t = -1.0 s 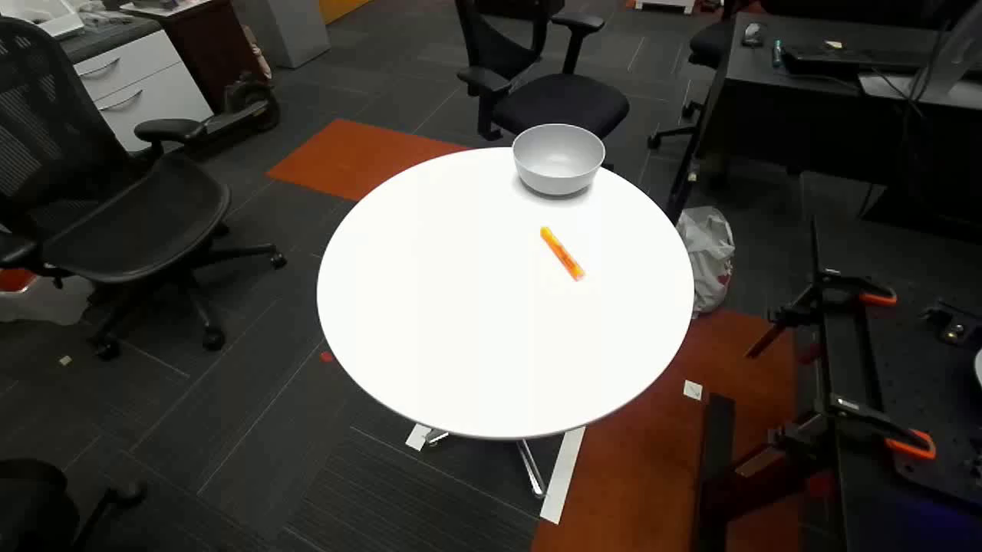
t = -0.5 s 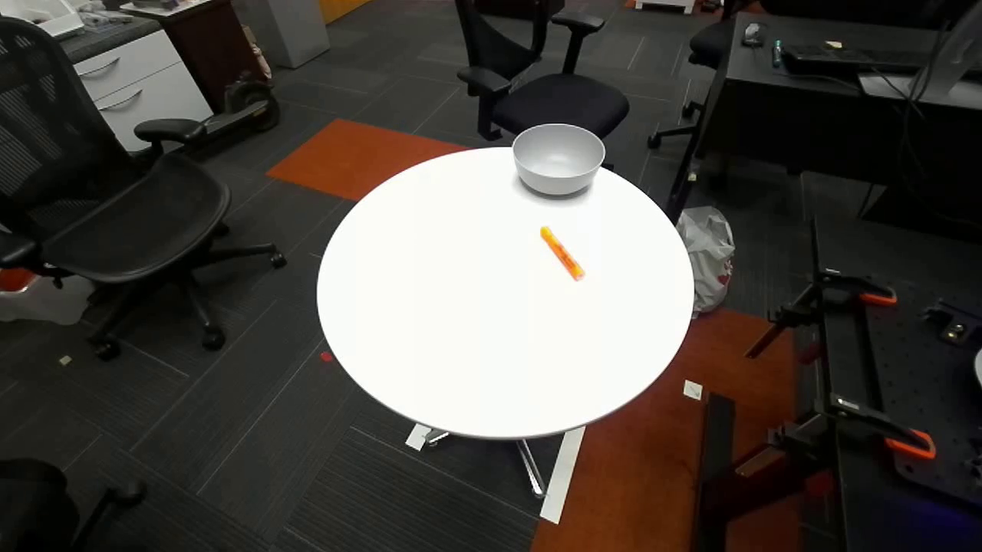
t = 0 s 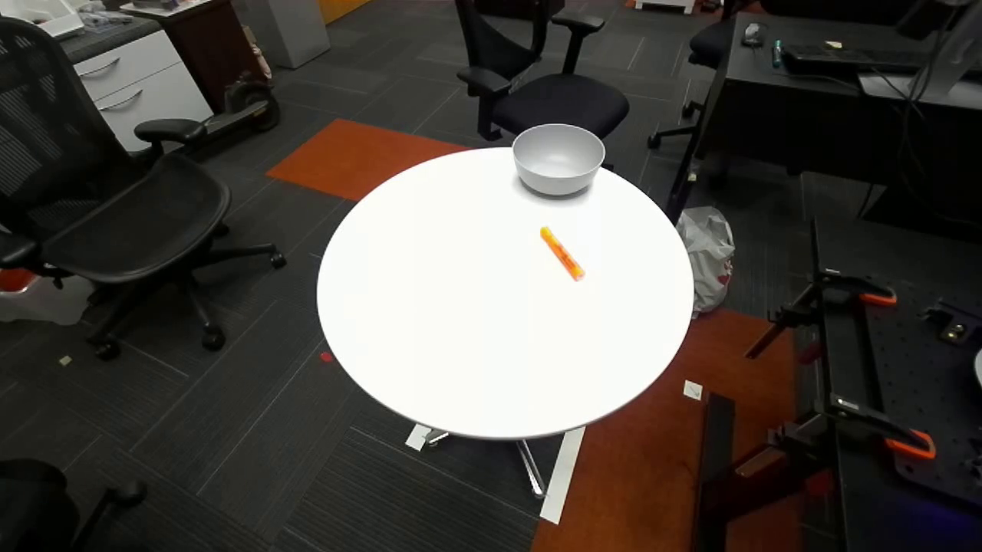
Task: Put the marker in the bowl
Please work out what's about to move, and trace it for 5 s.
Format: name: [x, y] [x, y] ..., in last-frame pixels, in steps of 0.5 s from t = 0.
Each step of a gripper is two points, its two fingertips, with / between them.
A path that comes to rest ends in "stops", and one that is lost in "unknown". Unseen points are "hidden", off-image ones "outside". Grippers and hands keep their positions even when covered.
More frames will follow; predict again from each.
orange marker: [562, 253] [562, 253] [562, 253] [562, 253] [562, 253] [562, 253] [562, 253] [562, 253] [556, 237] [540, 174] [547, 104]
gripper: outside/[904, 28] [745, 64]/[724, 93] [665, 137]/[624, 165] [619, 176]/[575, 201] [595, 207]/[551, 230] [585, 226]/[542, 248] [587, 244]/[545, 264] [575, 252]/[556, 262] [566, 245]/[557, 249] [545, 174]/[536, 179] [553, 101]/[543, 105]

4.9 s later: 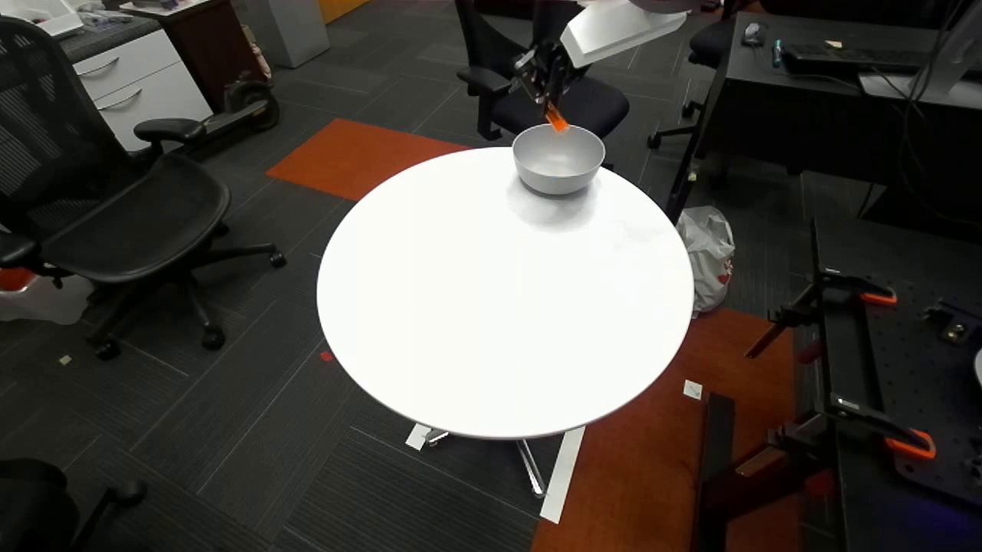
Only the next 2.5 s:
orange marker: [545, 106] [559, 96] [557, 111] [554, 145] [553, 165] [554, 169]
gripper: [550, 106]/[540, 111] [567, 94]/[557, 98] [564, 115]/[555, 119] [564, 131]/[555, 134] [568, 131]/[540, 140] [573, 131]/[530, 144]

